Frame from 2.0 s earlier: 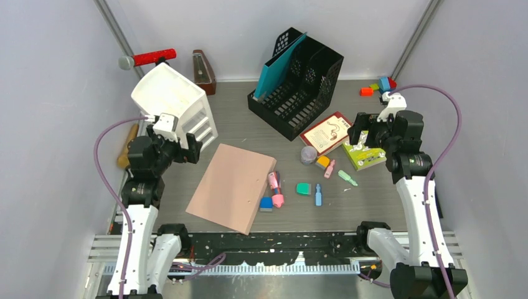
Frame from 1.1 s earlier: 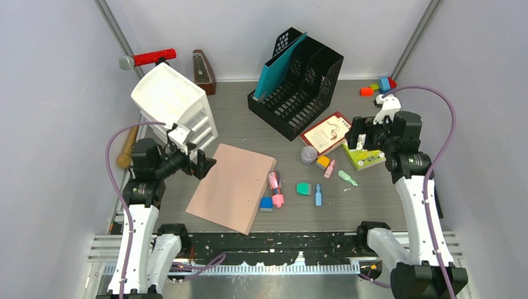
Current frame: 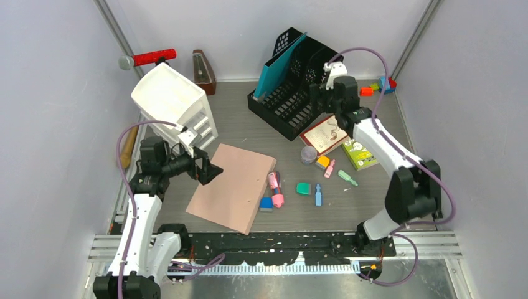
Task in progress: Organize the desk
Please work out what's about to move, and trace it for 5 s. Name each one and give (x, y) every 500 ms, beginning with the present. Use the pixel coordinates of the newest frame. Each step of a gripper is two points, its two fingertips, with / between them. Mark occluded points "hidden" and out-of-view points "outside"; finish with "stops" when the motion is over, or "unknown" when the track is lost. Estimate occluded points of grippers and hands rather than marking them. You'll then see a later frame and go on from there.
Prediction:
black mesh file rack: (296, 85) (296, 85) (298, 86) (301, 88) (301, 88) (301, 88) (297, 91) (288, 98) stops
teal folder: (277, 68) (277, 68) (279, 69) (283, 71) (283, 71) (283, 71) (278, 75) (268, 84) stops
robot's left gripper: (207, 154)/(223, 169) (206, 154)/(222, 168) (205, 158)/(220, 176) (203, 161)/(218, 181) (203, 161)/(218, 181) (203, 161)/(217, 181) (203, 161)/(218, 181) (202, 161)/(216, 181) (198, 182)/(205, 206) (205, 193)/(205, 219) (210, 199)/(207, 224)
robot's right gripper: (313, 102)/(337, 98) (311, 92)/(330, 92) (321, 97)/(332, 97) (322, 103)/(332, 103) (316, 115)/(318, 115) (302, 127)/(314, 124) (302, 129)/(308, 128) (291, 144)/(304, 139) (270, 149)/(282, 135) (257, 178)/(265, 161) (256, 173)/(264, 156)

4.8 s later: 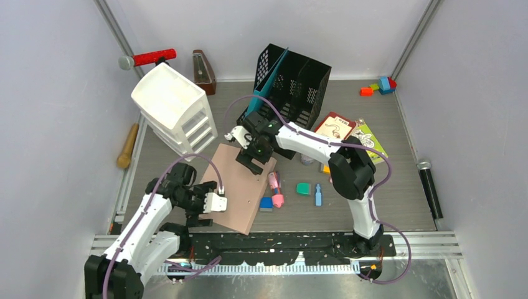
pink clipboard: (232, 188) (232, 188) (232, 190) (231, 190) (231, 190) (226, 187) (223, 180) (226, 179) (229, 178) (232, 173) (231, 161)
robot's left gripper: (210, 198)/(207, 223) (212, 196)/(208, 221) (212, 196)/(209, 220) (211, 197)/(207, 222) (210, 198)/(207, 223) (208, 171)/(212, 197) (222, 159)/(232, 183) (243, 156)/(256, 179) (225, 139)/(243, 160) (218, 146)/(235, 168) (240, 146)/(257, 169)
robot's right gripper: (255, 174)/(263, 156) (262, 172)/(270, 156) (262, 175)/(269, 160) (260, 171)/(266, 160) (263, 159)/(263, 158) (259, 156)/(259, 156) (255, 151)/(255, 151) (261, 149)/(261, 148) (264, 153)/(264, 153) (266, 152)/(266, 152) (262, 142)/(262, 142)

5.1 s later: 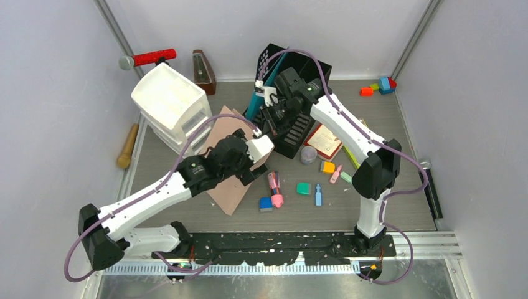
pink clipboard: (231, 159) (235, 168) (246, 182) (245, 184) (245, 186) (246, 186) (249, 183) (247, 178) (246, 178) (246, 178) (245, 169)
robot's left gripper: (239, 146)/(255, 168) (215, 141)/(234, 162) (205, 141)/(223, 158) (215, 153)/(225, 169) (222, 156)/(228, 172) (226, 163)/(228, 169) (224, 163)/(225, 163) (220, 159)/(220, 160) (219, 162)/(219, 162) (219, 163)/(219, 163) (211, 147)/(217, 165)
robot's right gripper: (261, 143)/(261, 143) (268, 148)/(268, 148) (279, 160)/(279, 160) (278, 161)/(278, 161) (278, 162)/(278, 161) (279, 163)/(280, 163) (278, 162)/(284, 154) (281, 149)/(294, 134) (285, 154)/(298, 146) (277, 157)/(282, 156) (276, 153)/(276, 153)

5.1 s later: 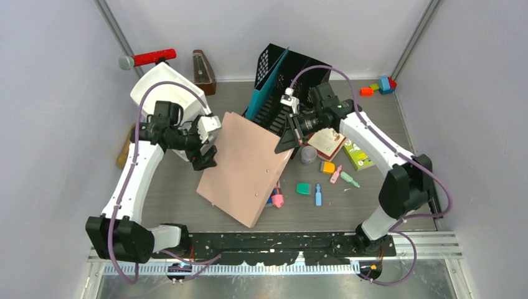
pink clipboard: (245, 168) (245, 137) (272, 60) (320, 18) (335, 47) (332, 58) (324, 62) (318, 66) (318, 69) (318, 75) (307, 82)
robot's left gripper: (209, 143)/(217, 164) (192, 118)/(210, 139) (181, 99)/(206, 118) (186, 94)/(210, 112) (227, 101)/(246, 127) (292, 106)/(301, 136) (317, 88)/(321, 116) (302, 79)/(308, 102) (307, 82)/(311, 97) (311, 90)/(313, 94) (296, 94)/(299, 99)
robot's right gripper: (277, 151)/(277, 151) (281, 134)/(281, 134) (310, 75)/(310, 75) (353, 38)/(353, 38) (363, 66)/(363, 66) (359, 75)/(359, 75) (351, 80)/(351, 80) (348, 83)/(348, 83) (347, 86)/(347, 86) (348, 84)/(350, 87) (369, 61)/(384, 73)

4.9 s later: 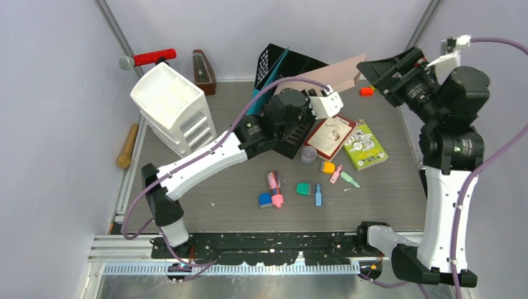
pink clipboard: (313, 83) (291, 79) (275, 76) (280, 73) (283, 67) (289, 69) (284, 73) (285, 76) (285, 81) (284, 88) (280, 93)
robot's left gripper: (303, 96)/(306, 101) (249, 73)/(253, 75) (261, 81)/(264, 83) (269, 77)/(272, 79) (270, 71)/(274, 73) (275, 77)/(279, 79) (271, 78)/(275, 80) (276, 73)/(279, 76) (280, 88)/(283, 91) (275, 95)/(278, 98) (270, 101)/(273, 103)
robot's right gripper: (360, 64)/(374, 78) (371, 64)/(388, 75) (364, 66)/(380, 80) (363, 66)/(378, 80) (361, 68)/(375, 82) (361, 69)/(374, 84) (360, 70)/(373, 84) (360, 71)/(372, 86) stops

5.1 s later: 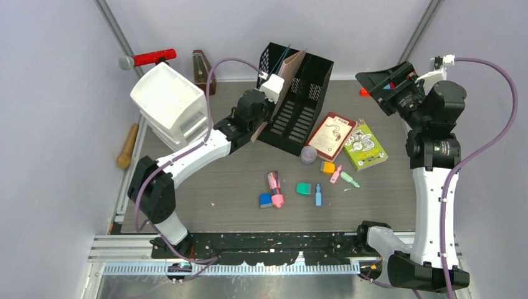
pink clipboard: (279, 94) (281, 94) (282, 94) (282, 95) (281, 95) (282, 91) (283, 86) (284, 81) stops
robot's left gripper: (270, 101)/(273, 103) (271, 100)/(277, 104) (273, 102)/(280, 107) (271, 98)/(279, 104) (275, 98)/(279, 101) (266, 99)/(270, 101) (266, 86)/(270, 88) (272, 87)/(275, 88) (274, 78)/(277, 80) (273, 87)/(276, 89) (273, 87)/(276, 89)

